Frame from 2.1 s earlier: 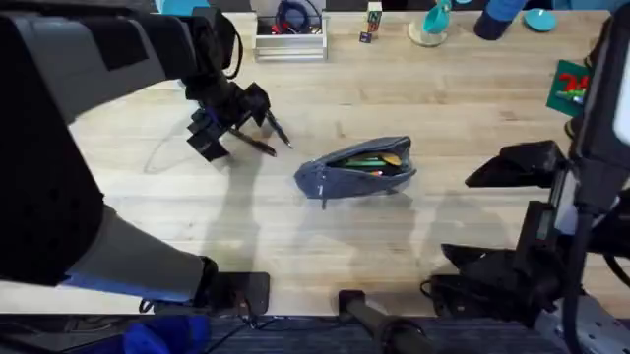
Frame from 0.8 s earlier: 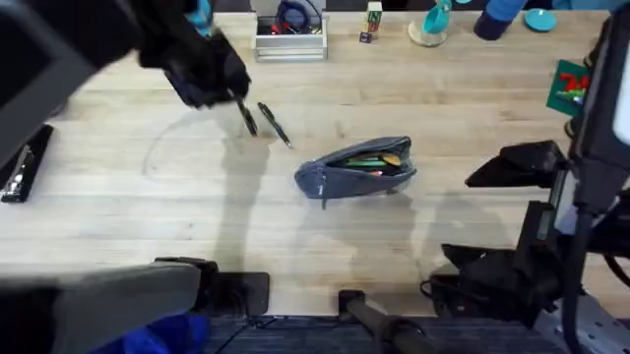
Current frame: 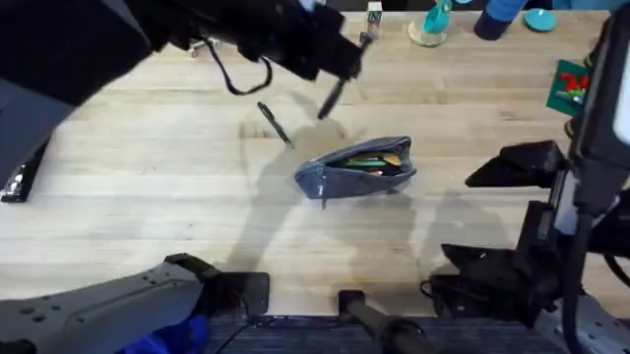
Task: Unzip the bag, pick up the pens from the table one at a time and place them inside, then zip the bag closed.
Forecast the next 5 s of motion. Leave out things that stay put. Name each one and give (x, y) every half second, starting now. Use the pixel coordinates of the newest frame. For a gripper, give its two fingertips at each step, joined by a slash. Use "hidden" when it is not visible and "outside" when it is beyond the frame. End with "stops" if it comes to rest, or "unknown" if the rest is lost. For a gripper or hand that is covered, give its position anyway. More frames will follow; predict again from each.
dark brown pen: (345, 79) (370, 120) (396, 161) (389, 166) (390, 166) (421, 138) (427, 132) (423, 133) (402, 143) (379, 153) (367, 157)
robot's left gripper: (347, 63)/(348, 63) (395, 129)/(395, 130) (402, 156)/(402, 156) (398, 160)/(398, 160) (398, 160)/(398, 160) (421, 133)/(421, 134) (424, 128)/(424, 128) (421, 127)/(421, 127) (405, 137)/(405, 137) (385, 153)/(385, 154) (365, 154)/(365, 154)

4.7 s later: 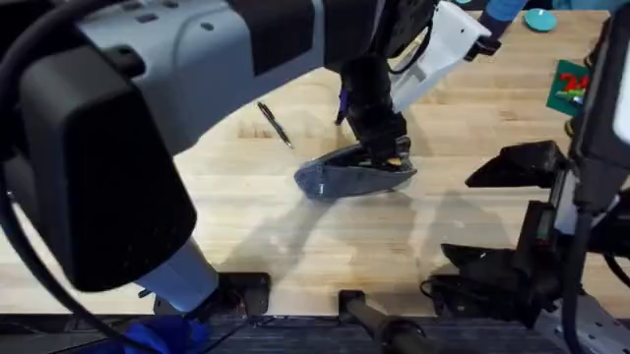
robot's left gripper: (375, 155)/(375, 155) (359, 147)/(368, 162) (354, 139)/(371, 170) (358, 121)/(381, 157) (326, 66)/(371, 104) (244, 73)/(302, 63) (251, 115)/(295, 96) (246, 122)/(284, 99) (252, 136)/(287, 115) stops

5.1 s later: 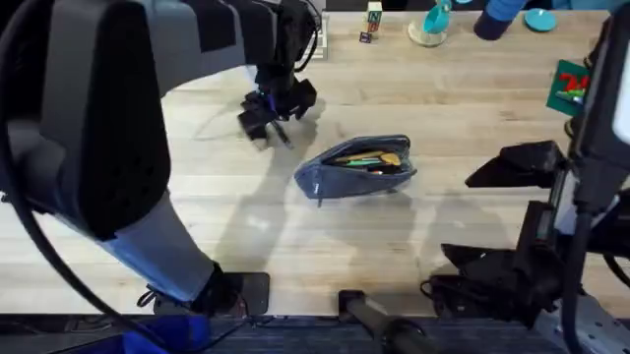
black click pen: (276, 125) (279, 118) (276, 108) (293, 86) (328, 95) (368, 125) (398, 152) (385, 163) (376, 165) (366, 163) (366, 163)
robot's left gripper: (262, 134)/(289, 117) (276, 123)/(276, 123) (273, 120)/(273, 120) (270, 75)/(270, 75) (343, 101)/(343, 101) (378, 142)/(378, 142) (378, 150)/(378, 150) (371, 163)/(371, 163) (362, 159)/(364, 164) (354, 144)/(369, 180) (352, 147)/(368, 183)

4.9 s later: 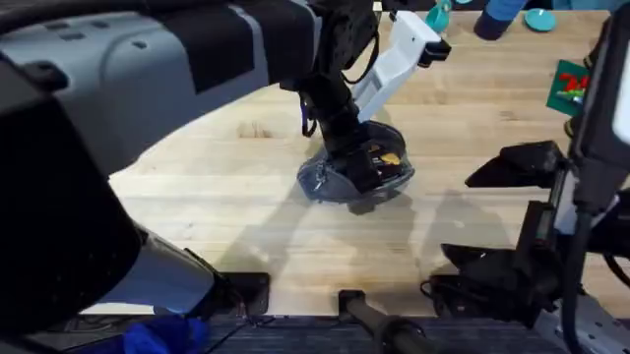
robot's left gripper: (352, 146)/(368, 182) (353, 147)/(369, 183) (334, 113)/(354, 171) (303, 123)/(325, 183) (266, 128)/(296, 178) (276, 149)/(297, 195) (282, 155)/(295, 202) (288, 153)/(297, 197) (293, 153)/(300, 197) (294, 156)/(301, 200) (292, 165)/(297, 209)
robot's right gripper: (440, 240)/(461, 182) (440, 240)/(461, 182) (440, 240)/(461, 182) (440, 240)/(461, 182) (440, 240)/(461, 182) (440, 240)/(461, 182) (440, 240)/(461, 182) (440, 239)/(461, 181) (424, 198)/(458, 149) (418, 175)/(459, 159) (404, 168)/(443, 162)

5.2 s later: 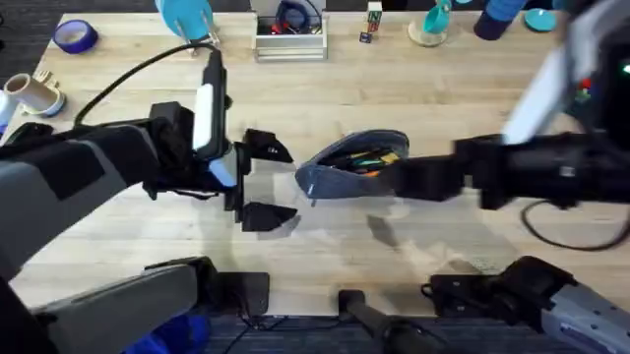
robot's right gripper: (377, 171)/(418, 164) (317, 187)/(365, 175) (285, 188)/(338, 184) (286, 193)/(340, 195) (284, 181)/(338, 182) (280, 178)/(332, 179) (282, 180)/(332, 181) (283, 178)/(332, 179) (307, 178)/(307, 178) (307, 180)/(307, 180) (301, 184)/(301, 184)

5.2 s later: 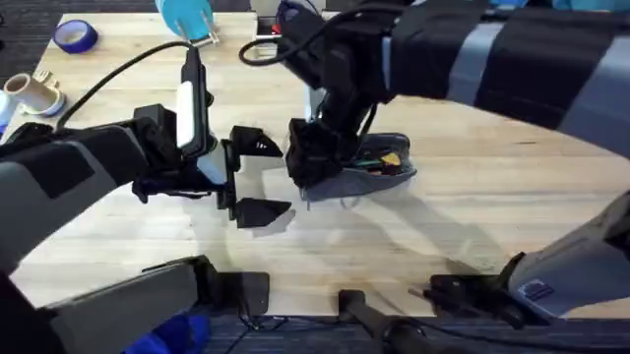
robot's left gripper: (277, 156)/(286, 200) (277, 156)/(286, 200) (277, 155)/(286, 199) (292, 152)/(297, 199) (294, 140)/(305, 182) (306, 151)/(313, 191) (306, 148)/(313, 188) (309, 167)/(309, 167) stops
robot's right gripper: (300, 182)/(300, 182) (305, 170)/(305, 170) (303, 163)/(303, 163) (303, 161)/(303, 161) (303, 161)/(303, 161) (303, 161)/(303, 161) (303, 161)/(303, 161) (303, 161)/(303, 161) (316, 163)/(317, 163) (331, 155)/(331, 155) (351, 152)/(351, 152)

